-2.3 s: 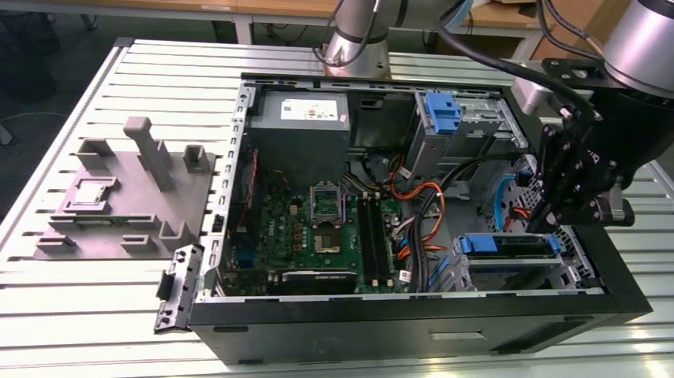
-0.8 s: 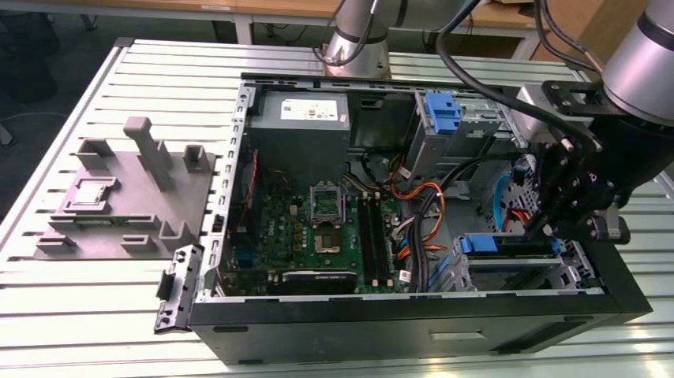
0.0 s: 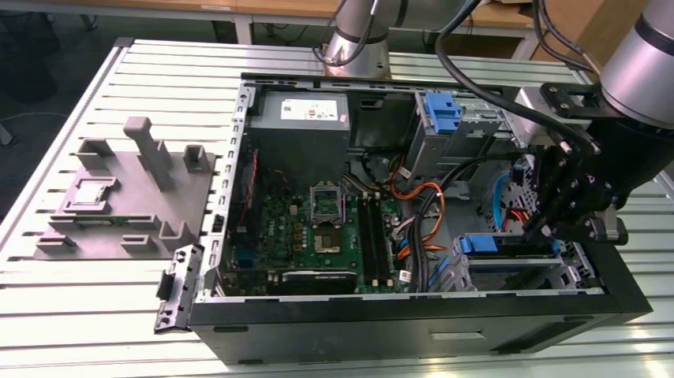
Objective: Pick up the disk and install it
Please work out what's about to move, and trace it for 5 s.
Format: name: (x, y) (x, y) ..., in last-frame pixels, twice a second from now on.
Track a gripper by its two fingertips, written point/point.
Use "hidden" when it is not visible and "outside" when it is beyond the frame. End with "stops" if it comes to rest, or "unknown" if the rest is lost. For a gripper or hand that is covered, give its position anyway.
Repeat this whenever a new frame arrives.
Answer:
black robot gripper: (521, 236)/(524, 243) (521, 236)/(524, 242) (520, 235)/(523, 242) (520, 235)/(523, 242) (519, 235)/(522, 242) (518, 235)/(521, 242) (518, 234)/(522, 242) (520, 229)/(525, 243) (522, 225)/(527, 241) (525, 221)/(530, 238) (527, 220)/(531, 235)

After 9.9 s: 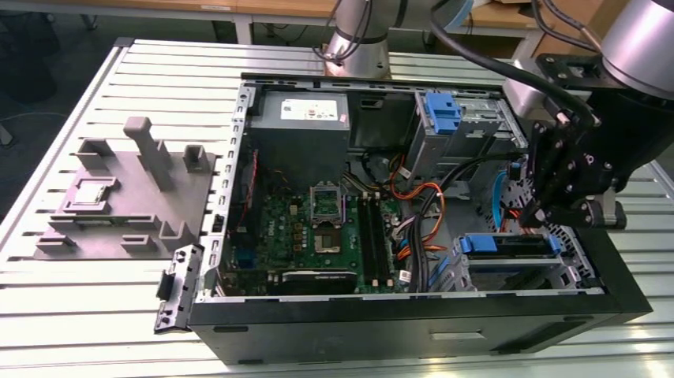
black robot gripper: (518, 219)/(521, 227) (517, 214)/(521, 222) (517, 210)/(521, 219) (516, 209)/(520, 217) (515, 207)/(519, 215) (514, 206)/(518, 213) (512, 203)/(517, 210) (511, 194)/(515, 202) (509, 185)/(513, 193) (509, 180)/(513, 189) (509, 178)/(513, 186)

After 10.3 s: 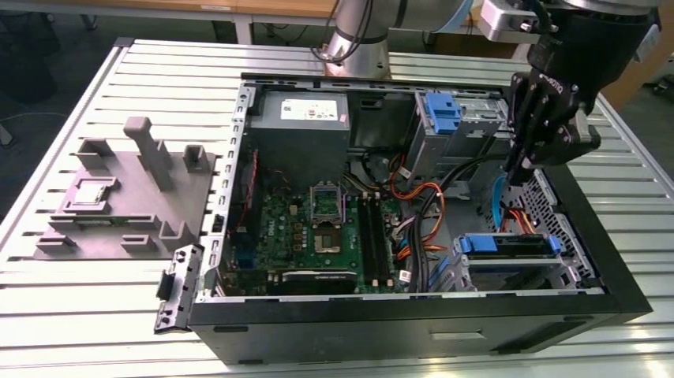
black robot gripper: (504, 171)/(511, 186) (504, 177)/(509, 188) (504, 183)/(509, 191) (504, 192)/(509, 201) (504, 199)/(508, 207) (502, 203)/(507, 211) (502, 206)/(507, 214) (502, 209)/(507, 218) stops

